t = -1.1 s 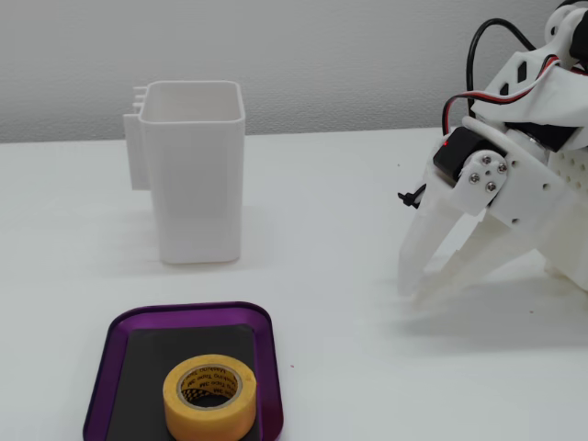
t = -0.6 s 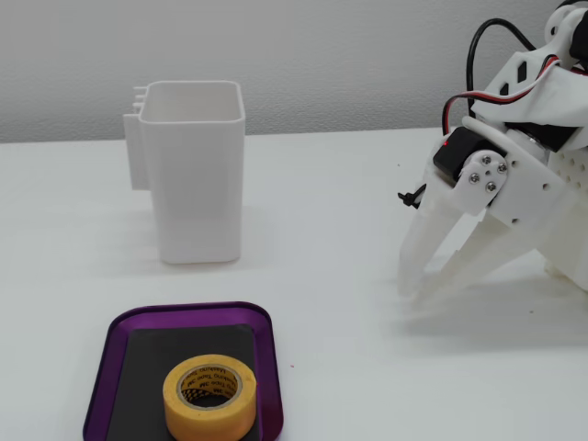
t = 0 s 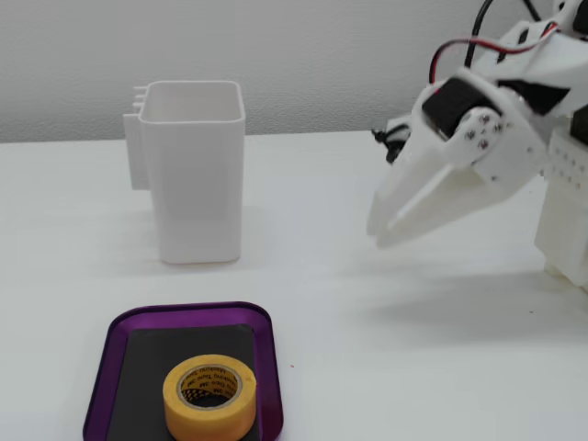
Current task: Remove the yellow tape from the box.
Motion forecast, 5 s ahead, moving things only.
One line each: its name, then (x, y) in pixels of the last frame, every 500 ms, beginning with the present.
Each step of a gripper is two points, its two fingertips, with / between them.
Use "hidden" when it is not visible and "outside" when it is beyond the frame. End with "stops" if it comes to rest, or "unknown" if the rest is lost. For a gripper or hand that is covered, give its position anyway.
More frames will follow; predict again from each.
yellow tape roll: (210, 400) (210, 400) (210, 400) (210, 400) (209, 403) (207, 406) (204, 371) (240, 294) (319, 287) (346, 330) (353, 331)
gripper: (410, 189)/(410, 189) (403, 230)/(381, 216) (303, 321)/(288, 303) (281, 351)/(267, 332) (273, 373)/(259, 352) (258, 372)/(257, 370) (266, 368)/(265, 366) (257, 208)/(256, 207) (367, 246)/(366, 245) (378, 279)/(377, 278) (393, 280)/(392, 279)

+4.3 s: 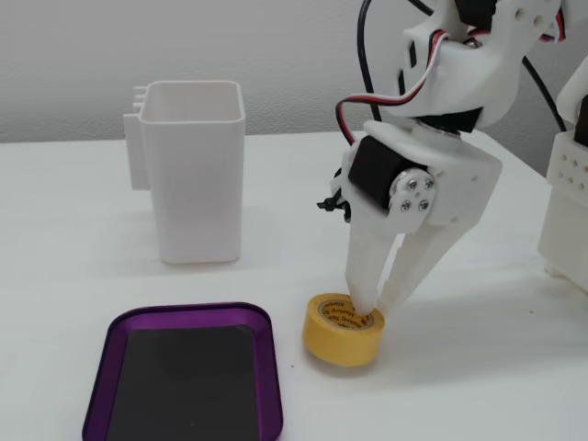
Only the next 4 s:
yellow tape roll: (344, 330) (350, 331) (357, 331) stops
gripper: (374, 275)/(373, 274) (381, 279)/(380, 278) (398, 275)/(396, 273) (399, 197)/(381, 180) (437, 181)/(419, 163) (447, 245)/(434, 228) (453, 260)/(440, 242) (457, 262)/(456, 260) (457, 262)/(457, 261)

